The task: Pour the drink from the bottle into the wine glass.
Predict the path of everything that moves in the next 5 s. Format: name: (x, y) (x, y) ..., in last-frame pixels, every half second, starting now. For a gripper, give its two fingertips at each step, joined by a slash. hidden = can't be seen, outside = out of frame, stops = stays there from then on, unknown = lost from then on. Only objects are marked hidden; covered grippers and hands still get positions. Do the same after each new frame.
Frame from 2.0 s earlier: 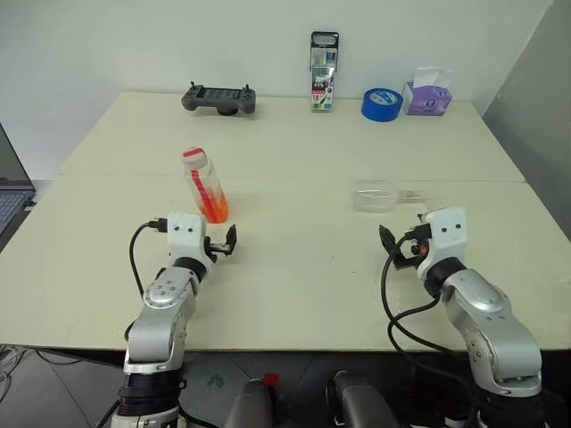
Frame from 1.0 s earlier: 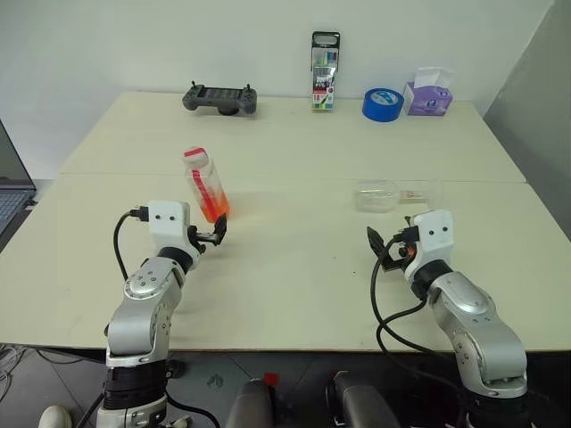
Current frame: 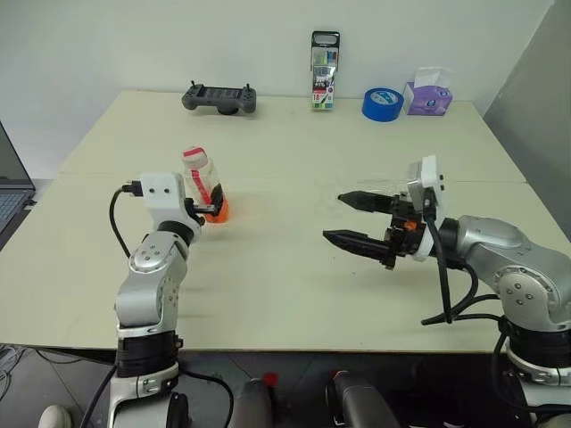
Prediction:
clear bottle with orange drink: (206, 187) (206, 187) (206, 187) (205, 188) (260, 191) (295, 212) (299, 214) (304, 217) (309, 221) (304, 214) (306, 209)
white bottle cap with red stripe: (194, 157) (194, 157) (194, 157) (193, 157) (254, 160) (295, 177) (300, 179) (305, 182) (310, 186) (305, 179) (307, 175)
left gripper: (219, 184)/(170, 182) (221, 175)/(172, 173) (222, 166)/(174, 164) (216, 165)/(182, 164) (279, 173)/(246, 164) (320, 206)/(300, 185) (323, 207)/(302, 186) (329, 212)/(309, 189) (336, 220)/(319, 195) (331, 210)/(312, 187) (332, 205)/(315, 183)
right gripper: (322, 233)/(337, 197) (319, 222)/(336, 187) (316, 211)/(335, 176) (316, 205)/(335, 172) (291, 197)/(315, 165) (277, 187)/(304, 156) (280, 182)/(299, 162) (286, 186)/(296, 168) (305, 196)/(312, 167) (308, 191)/(329, 156) (288, 193)/(317, 161)

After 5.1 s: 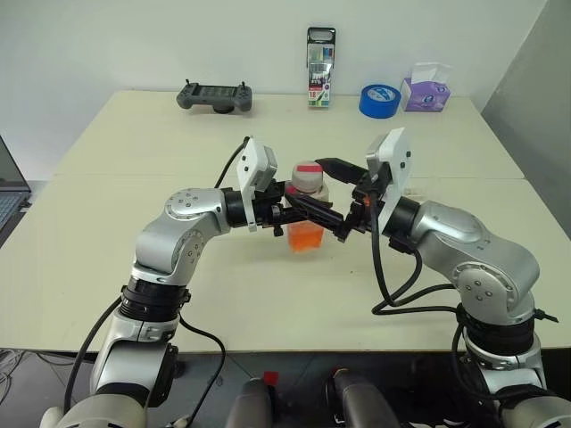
clear bottle with orange drink: (306, 208) (307, 208) (313, 217) (312, 216) (314, 214) stops
white bottle cap with red stripe: (308, 174) (309, 174) (316, 182) (315, 180) (317, 178) (317, 179) (318, 179) (316, 178) (319, 173) stops
left gripper: (333, 204)/(315, 182) (333, 205)/(315, 182) (341, 215)/(323, 191) (340, 213)/(322, 190) (342, 212)/(324, 189) (342, 213)/(324, 189) (342, 213)/(324, 189) (341, 211)/(323, 188) stops
right gripper: (284, 193)/(314, 161) (293, 185)/(315, 162) (326, 206)/(330, 176) (331, 209)/(343, 175) (304, 189)/(327, 162) (305, 189)/(323, 166) (317, 198)/(325, 167) (333, 208)/(344, 169) (299, 186)/(324, 148) (316, 188)/(340, 150) (303, 183)/(327, 146)

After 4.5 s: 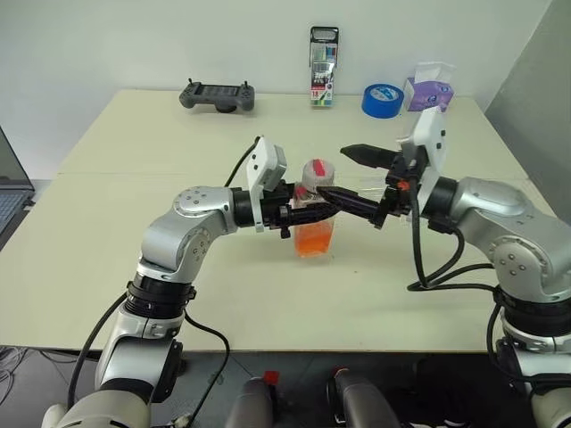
white bottle cap with red stripe: (319, 173) (319, 173) (318, 173) (318, 173) (318, 173) (317, 173) (317, 174) (317, 174) (324, 165) (362, 153) (420, 235)
right gripper: (316, 188)/(340, 150) (303, 183)/(327, 146) (295, 181)/(319, 145) (309, 189)/(332, 153) (317, 189)/(339, 153) (315, 191)/(336, 155) (313, 192)/(333, 157) (296, 185)/(316, 154) (305, 170)/(317, 150) (342, 154)/(358, 139) (403, 232)/(426, 225)

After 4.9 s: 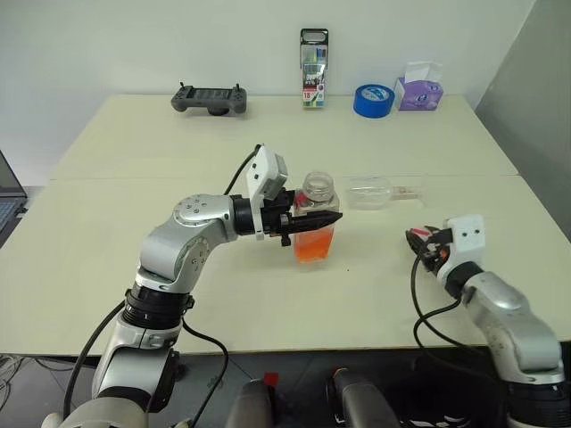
clear bottle with orange drink: (315, 218) (315, 216) (315, 213) (315, 213) (307, 205) (229, 146) (199, 160) (203, 173) (202, 175) (197, 176) (192, 178)
left gripper: (343, 215)/(324, 191) (342, 212)/(323, 189) (342, 210)/(323, 186) (342, 210)/(323, 186) (335, 200)/(313, 179) (247, 129)/(212, 125) (210, 138)/(177, 139) (216, 152)/(182, 151) (225, 165)/(175, 162) (252, 190)/(213, 177) (288, 217)/(261, 191)
right gripper: (405, 232)/(426, 226) (397, 232)/(428, 224) (388, 232)/(431, 223) (387, 232)/(430, 223) (375, 227)/(407, 205) (333, 212)/(350, 168) (327, 213)/(344, 172) (321, 200)/(341, 160) (318, 200)/(338, 160) (355, 206)/(370, 166) (403, 212)/(412, 173)

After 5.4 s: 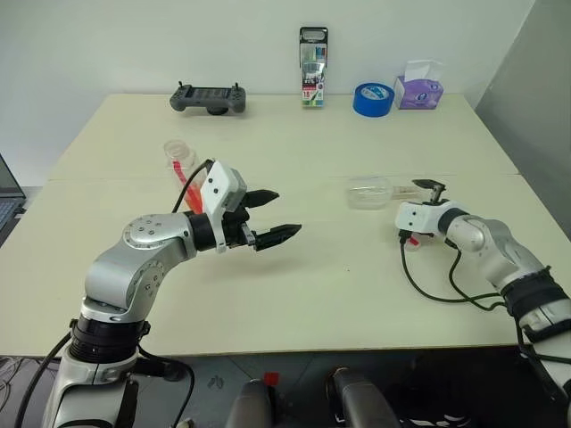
clear bottle with orange drink: (188, 179) (192, 178) (189, 179) (181, 181) (196, 178) (203, 180) (199, 183) (194, 183) (197, 182) stops
clear wine glass: (385, 193) (387, 193) (385, 192) (297, 131) (284, 163) (286, 183) (285, 185) (281, 183) (287, 183) stops
left gripper: (302, 226)/(279, 194) (302, 224)/(279, 193) (303, 226)/(280, 196) (257, 252)/(230, 230) (242, 258)/(209, 239) (236, 257)/(202, 239) (237, 251)/(204, 233) (237, 248)/(205, 229) (228, 240)/(194, 225) (214, 214)/(177, 205) (211, 194)/(172, 188)
right gripper: (408, 215)/(411, 181) (402, 209)/(405, 176) (403, 196)/(405, 186) (304, 168)/(309, 160) (286, 193)/(294, 187) (285, 209)/(293, 204) (283, 210)/(292, 206) (274, 213)/(299, 202) (295, 228)/(323, 207) (316, 244)/(333, 210) (317, 247)/(331, 206)

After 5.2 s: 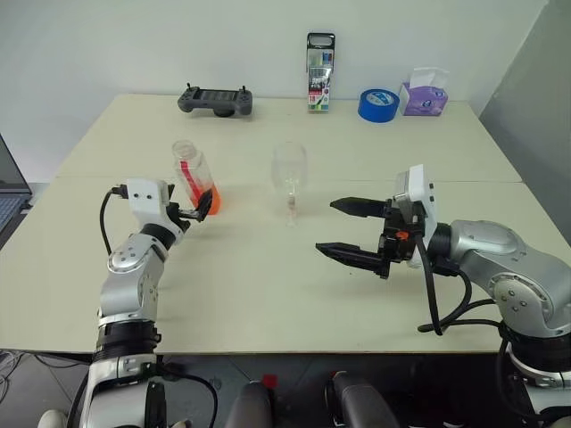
clear bottle with orange drink: (197, 178) (198, 177) (218, 164) (239, 131) (250, 129) (253, 115) (254, 109) (255, 105) stops
left gripper: (211, 189)/(173, 184) (215, 182)/(181, 177) (228, 172)/(198, 162) (247, 146)/(226, 128) (251, 139)/(247, 114) (250, 125)/(250, 98) (249, 117)/(252, 91) (247, 113)/(252, 86) (244, 112)/(250, 86) (245, 111)/(248, 85) (249, 112)/(248, 86)
right gripper: (315, 245)/(329, 204) (315, 237)/(332, 198) (317, 214)/(340, 177) (321, 183)/(350, 151) (322, 179)/(351, 147) (321, 179)/(351, 147) (321, 179)/(351, 148) stops

